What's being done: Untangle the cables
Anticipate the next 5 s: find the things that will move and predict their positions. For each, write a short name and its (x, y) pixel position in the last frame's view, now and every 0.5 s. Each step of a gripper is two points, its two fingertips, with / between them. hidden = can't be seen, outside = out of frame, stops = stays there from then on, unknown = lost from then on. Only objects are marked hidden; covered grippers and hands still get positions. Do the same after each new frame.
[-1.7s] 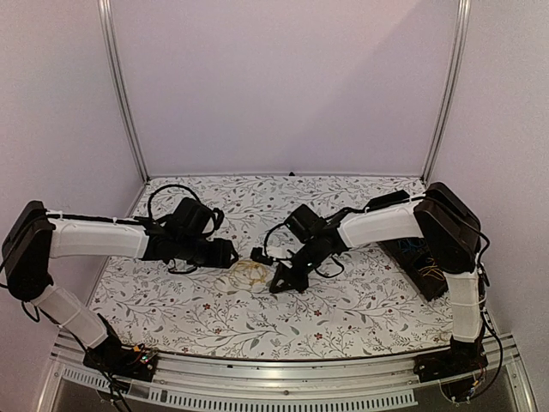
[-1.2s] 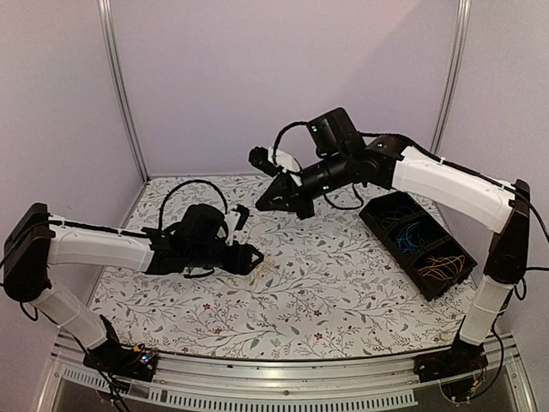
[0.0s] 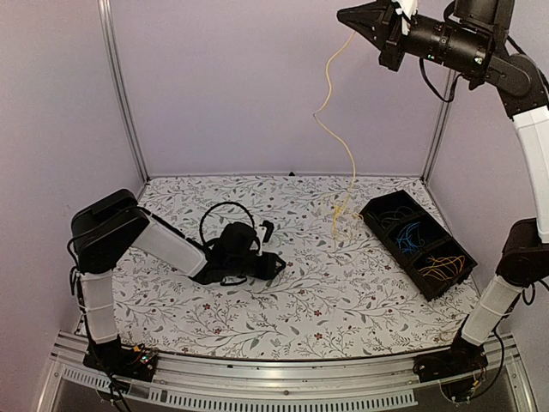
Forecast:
yellow cable: (338, 154) (307, 189) (292, 213) (281, 231) (270, 248) (264, 251) (257, 232) (225, 179) (220, 190) (252, 239) (269, 245)
yellow cable: (341, 219) (307, 242) (291, 263) (279, 266) (269, 267) (268, 269) (270, 266) (269, 269) (270, 276) stops
robot's left gripper: (274, 263)/(285, 265) (264, 216)/(282, 222) (271, 196)/(289, 206) (279, 184)/(279, 184) (266, 200)/(266, 200) (257, 196)/(257, 196) (250, 195)/(250, 195) (177, 46)/(178, 46) (226, 146)/(226, 146) (253, 182)/(253, 182) (274, 192)/(274, 192)
robot's right gripper: (340, 17)/(340, 17) (316, 83)/(316, 83) (299, 105)/(299, 104) (310, 138)/(316, 122) (294, 252)/(297, 236) (282, 280)/(285, 263) (283, 277)/(283, 276) (281, 280)/(281, 279) (293, 259)/(296, 247) (308, 201)/(310, 181) (279, 198)/(281, 180)

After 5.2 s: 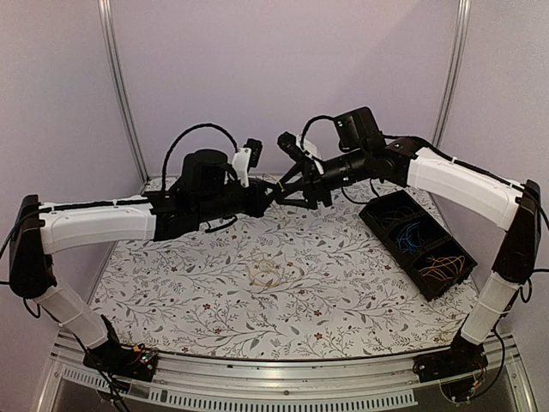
yellow cable: (271, 244) (279, 241) (304, 187) (323, 157) (369, 147) (436, 160) (449, 181) (469, 196) (455, 218) (444, 240) (441, 256)
robot's left gripper: (279, 190)/(280, 190) (284, 195)/(285, 195) (300, 235)/(300, 235) (293, 241)/(293, 241) (286, 251)/(286, 251) (291, 237)/(292, 237) (305, 237)/(307, 238) (298, 244)/(300, 245) (297, 245)/(299, 246) (294, 248)/(297, 250) (287, 254)/(290, 255)
robot's right gripper: (277, 201)/(278, 188) (282, 179)/(282, 179) (328, 102)/(328, 102) (362, 71)/(362, 71) (404, 32)/(404, 32) (434, 62)/(434, 62) (477, 98)/(477, 98) (484, 112)/(484, 112) (484, 135)/(484, 135) (479, 166)/(479, 166) (486, 201)/(486, 201)

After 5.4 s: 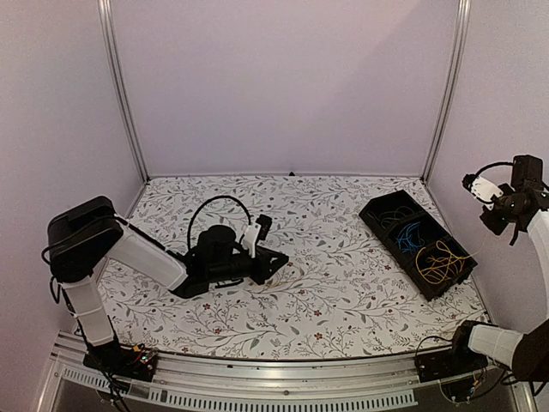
yellow cable: (273, 279) (273, 279) (273, 279) (273, 279) (273, 279) (273, 279) (273, 279) (273, 279) (273, 279) (274, 279) (267, 256)
robot's left gripper: (285, 257)/(288, 259) (282, 278)/(285, 279) (280, 277)/(283, 279) (276, 259)/(281, 264) (269, 238)/(278, 242) (257, 249)/(267, 252) (252, 253)/(263, 254) (238, 264)/(250, 263) (236, 268)/(247, 267) (248, 271)/(255, 270) (239, 258)/(239, 258)
robot's right gripper: (485, 210)/(485, 209) (457, 230)/(458, 230) (442, 258)/(442, 257) (445, 244)/(453, 235) (436, 231)/(444, 220) (441, 248)/(449, 236) (362, 231)/(366, 220) (286, 253)/(290, 242) (280, 258)/(282, 253) (281, 260)/(281, 260) (297, 251)/(297, 251)

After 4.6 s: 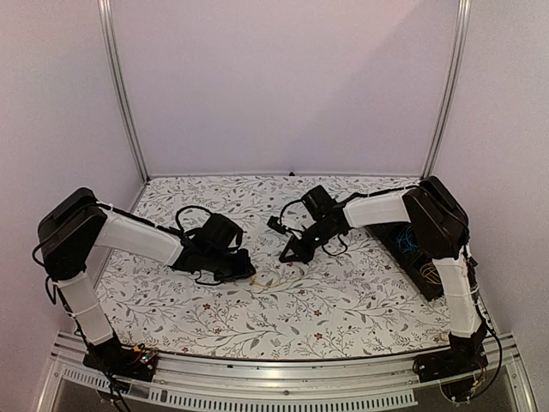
yellow cable: (274, 279) (264, 247) (296, 225) (368, 228) (409, 227) (430, 211) (461, 186) (459, 217) (447, 252) (442, 264) (439, 269)
robot's left gripper: (250, 272)/(254, 271) (230, 248)/(230, 247) (234, 220)/(234, 220) (216, 226)/(219, 226) (240, 186)/(247, 186) (250, 192)/(257, 194) (246, 192)/(253, 194) stops
robot's right gripper: (281, 260)/(281, 260) (315, 227)/(315, 226) (348, 207)/(348, 207) (399, 182)/(399, 182) (428, 162)/(429, 162) (459, 141)/(460, 141) (494, 107)/(495, 107) (490, 140)/(490, 140) (474, 191)/(474, 191) (461, 232)/(461, 232) (443, 254)/(443, 254)

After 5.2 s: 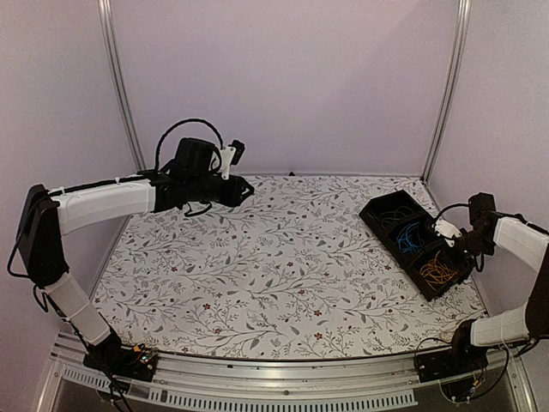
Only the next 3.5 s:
robot's left gripper: (246, 189)/(253, 191) (246, 189)/(253, 191) (246, 190)/(253, 192) (246, 190)/(253, 192) (246, 191)/(254, 193) (247, 191)/(254, 193) (247, 191)/(254, 193) (240, 188)/(265, 196)
robot's right gripper: (439, 259)/(442, 256) (441, 239)/(449, 229) (436, 224)/(444, 214) (455, 244)/(465, 230) (457, 252)/(463, 242) (442, 247)/(443, 246) (430, 259)/(430, 259) (432, 260)/(438, 249)

